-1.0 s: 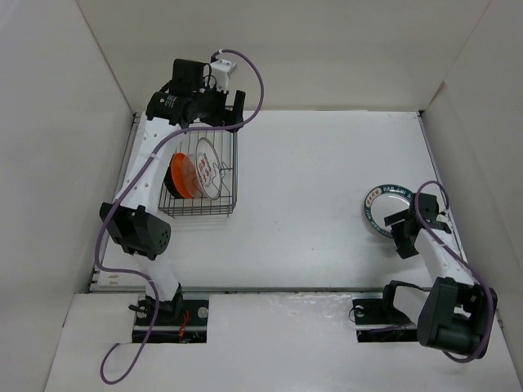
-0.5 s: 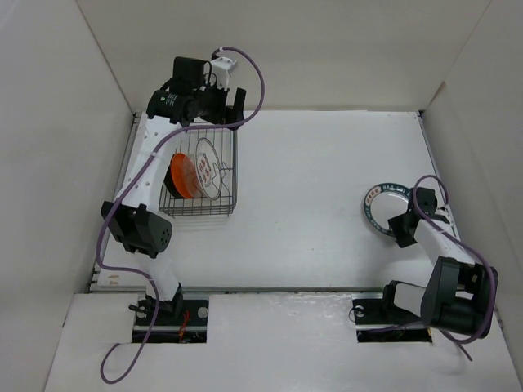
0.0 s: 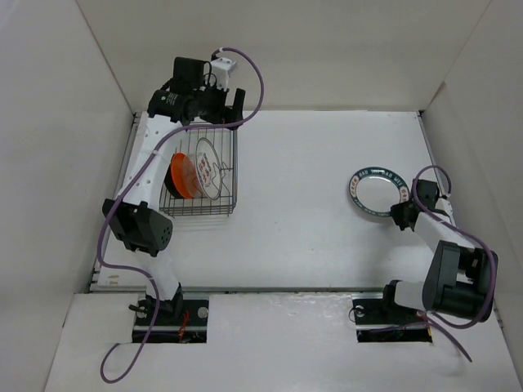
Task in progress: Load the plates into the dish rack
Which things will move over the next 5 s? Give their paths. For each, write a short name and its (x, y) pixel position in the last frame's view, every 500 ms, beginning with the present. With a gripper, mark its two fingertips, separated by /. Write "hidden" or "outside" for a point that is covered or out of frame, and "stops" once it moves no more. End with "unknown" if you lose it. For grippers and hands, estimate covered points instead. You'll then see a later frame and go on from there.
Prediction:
white plate with green lettered rim: (379, 192) (384, 183) (356, 170) (314, 159) (303, 153) (224, 105) (217, 148) (214, 161) (217, 165) stops
robot's left gripper: (216, 110)/(243, 122) (237, 110)/(257, 126) (281, 127)/(292, 143) (293, 131)/(300, 145) (290, 138)/(291, 139) (206, 100)/(208, 101) (203, 133)/(205, 134) (202, 146)/(204, 146) (206, 151)/(208, 151) (209, 151)/(221, 153) (156, 110)/(195, 109)
robot's right gripper: (394, 216)/(394, 216) (405, 198)/(405, 198) (384, 167)/(384, 167) (347, 157)/(347, 157) (332, 150)/(346, 146) (333, 142)/(353, 145) (335, 144)/(357, 149) (337, 145)/(358, 150) (337, 146)/(358, 152) (336, 147)/(357, 152) (344, 126)/(371, 131)

